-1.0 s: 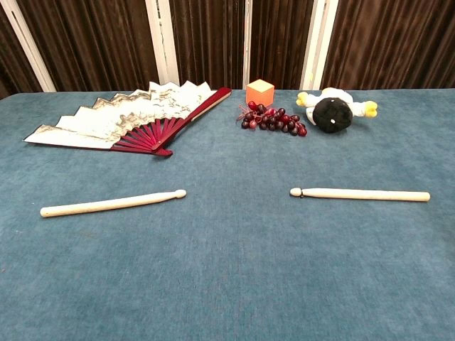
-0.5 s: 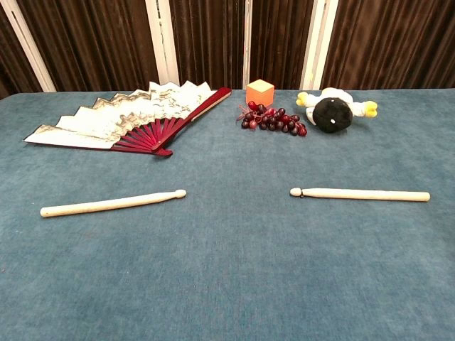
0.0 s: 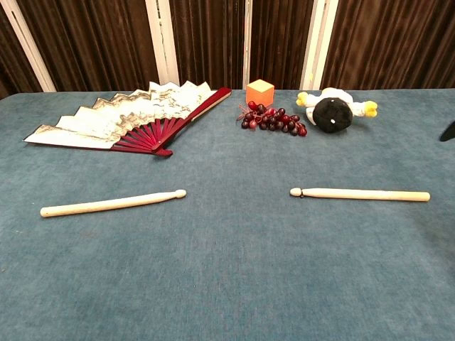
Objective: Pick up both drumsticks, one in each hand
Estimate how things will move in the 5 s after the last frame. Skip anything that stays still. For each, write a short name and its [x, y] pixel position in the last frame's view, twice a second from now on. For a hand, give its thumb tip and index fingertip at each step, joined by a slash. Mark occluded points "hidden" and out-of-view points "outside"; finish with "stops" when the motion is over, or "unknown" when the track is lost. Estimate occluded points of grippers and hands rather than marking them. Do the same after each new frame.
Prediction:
wooden drumstick with black band: [361, 194] [361, 194] [361, 194] [363, 196] [360, 186] [361, 149] [370, 145] [371, 151] [372, 151] [369, 147] [354, 123]
plain wooden drumstick: [112, 204] [112, 204] [112, 204] [112, 204] [112, 204] [112, 204] [112, 204] [112, 204] [111, 204] [114, 189] [158, 127]
left robot hand: outside outside outside outside outside outside [23, 183]/[49, 140] [83, 208]/[99, 181] [92, 218]/[103, 196] [108, 205]/[110, 187] [148, 149]/[150, 127]
right robot hand: [454, 170]/[441, 139] [411, 194]/[396, 172] [391, 203]/[380, 186] [389, 205]/[385, 193] [388, 196]/[386, 184] [393, 165]/[392, 151] [403, 161]/[401, 148] [403, 166]/[401, 153] [405, 167]/[402, 153] [401, 162]/[400, 149] [385, 139]/[384, 126]

